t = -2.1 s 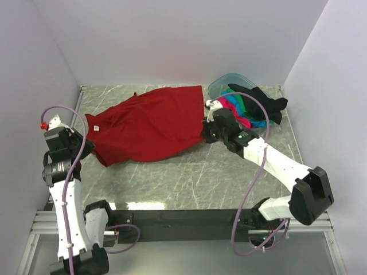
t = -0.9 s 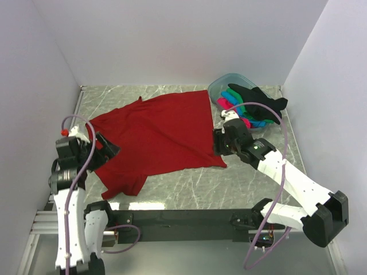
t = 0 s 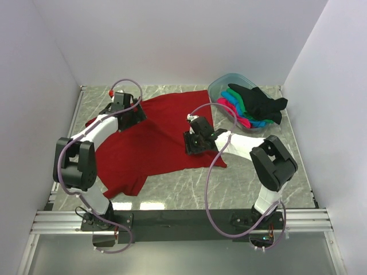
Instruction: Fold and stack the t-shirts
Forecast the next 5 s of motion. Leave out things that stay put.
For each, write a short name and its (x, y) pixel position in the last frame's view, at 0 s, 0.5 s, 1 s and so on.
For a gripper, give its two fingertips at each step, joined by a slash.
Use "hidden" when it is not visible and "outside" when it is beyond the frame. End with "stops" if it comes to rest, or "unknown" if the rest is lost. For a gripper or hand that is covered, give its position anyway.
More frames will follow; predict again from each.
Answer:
red t-shirt: (149, 139) (149, 139) (150, 141) (154, 148) (158, 153) stops
robot's left gripper: (128, 126)/(143, 118) (125, 126)/(141, 118) (119, 122)/(135, 113) (117, 117)/(133, 108) (127, 108)/(141, 103) (127, 113)/(140, 111) (129, 115)/(141, 112) (134, 115)/(134, 115) (120, 100)/(120, 100) (112, 102)/(122, 99) (128, 103)/(142, 99)
robot's right gripper: (186, 152)/(193, 150) (184, 143)/(191, 141) (190, 149)/(190, 149) (198, 166)/(198, 166) (199, 170)/(199, 170) (199, 172)/(199, 172) (199, 172)/(199, 172) (198, 172)/(198, 172) (196, 172)/(196, 172) (194, 171)/(195, 171) (189, 150)/(195, 148)

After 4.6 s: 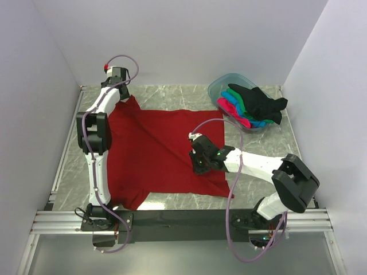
robot's left gripper: (111, 101)/(122, 97) (129, 107)/(143, 104) (127, 107)/(141, 103) (123, 104)/(138, 98) (121, 102)/(137, 96) (123, 104)/(139, 98) (139, 105)/(153, 102) (140, 108)/(151, 106) (151, 101)/(152, 101) (143, 103)/(153, 101) (140, 104)/(151, 101)
robot's right gripper: (194, 171)/(195, 170) (190, 145)/(197, 144) (190, 147)/(197, 145) (191, 150)/(199, 148) (195, 149)/(195, 149) (199, 161)/(199, 161) (200, 163)/(200, 163) stops

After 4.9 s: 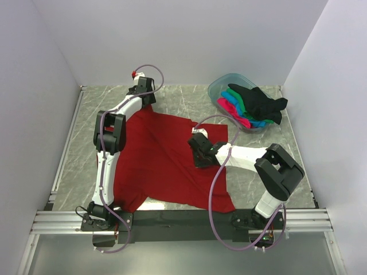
robot's left gripper: (139, 104)/(150, 101) (147, 103)/(158, 100) (159, 104)/(170, 102) (163, 109)/(174, 106) (172, 107)/(182, 105) (168, 102)/(179, 100) (150, 113)/(161, 110) (156, 113)/(160, 113) (172, 105)/(172, 105) (176, 114)/(187, 114) (153, 107)/(164, 105)

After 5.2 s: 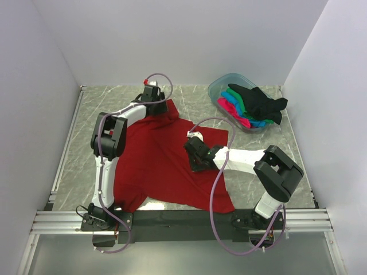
red t-shirt: (162, 159) (160, 158) (158, 157) (157, 155) (157, 155) (157, 154) (154, 150) (152, 146) stops
robot's left gripper: (156, 112)/(167, 110) (150, 107)/(159, 103) (139, 103)/(148, 99) (133, 104)/(143, 100) (143, 118)/(155, 113) (147, 128)/(158, 123) (142, 125)/(152, 119) (138, 119)/(148, 113) (140, 113)/(152, 109) (143, 149)/(155, 144) (145, 149)/(157, 144)
robot's right gripper: (194, 167)/(194, 167) (193, 168)/(193, 168) (190, 168)/(190, 168) (190, 160)/(192, 159) (200, 143)/(206, 143) (194, 138)/(200, 137) (185, 128)/(189, 128) (179, 119)/(184, 119) (191, 105)/(199, 104) (196, 144)/(205, 143) (197, 147)/(204, 146)

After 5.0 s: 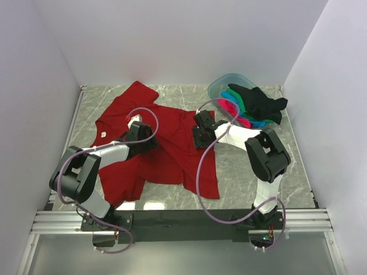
red t-shirt: (152, 146) (155, 141) (158, 136) (158, 136) (158, 136) (158, 136) (158, 136) (158, 135) (159, 137) (160, 141) (161, 144)
robot's left gripper: (145, 148)/(157, 144) (151, 139)/(162, 135) (148, 131)/(161, 127) (138, 167)/(151, 161) (134, 195)/(146, 189) (134, 194)/(142, 189) (137, 178)/(137, 178) (130, 160)/(130, 160) (125, 158)/(125, 158) (117, 158)/(117, 158) (113, 160)/(113, 160)
robot's right gripper: (196, 147)/(204, 146) (198, 138)/(206, 138) (200, 132)/(207, 131) (203, 126)/(212, 126) (206, 136)/(215, 136) (205, 136)/(214, 135) (213, 161)/(221, 161) (212, 178)/(221, 178) (218, 185)/(218, 185) (221, 197)/(221, 197) (221, 202)/(221, 202)

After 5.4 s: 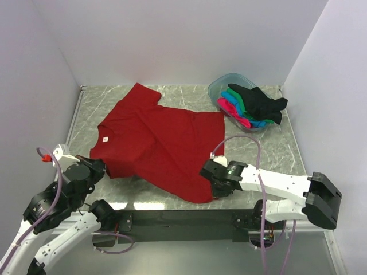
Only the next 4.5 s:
red t-shirt: (159, 143) (161, 140) (159, 135) stops
robot's left gripper: (105, 159)/(105, 159) (122, 153)/(122, 153) (117, 135)/(117, 135) (117, 126)/(117, 126) (121, 118)/(121, 118) (107, 130)/(122, 121) (96, 160)/(109, 147) (96, 164)/(104, 153) (101, 157)/(101, 157) (89, 151)/(89, 151)
robot's right gripper: (217, 196)/(217, 196) (220, 173)/(220, 173) (215, 156)/(215, 156) (220, 150)/(220, 150) (220, 146)/(220, 146) (219, 152)/(232, 153) (217, 162)/(229, 163) (215, 166)/(226, 166) (220, 168)/(220, 168) (226, 166)/(226, 166)

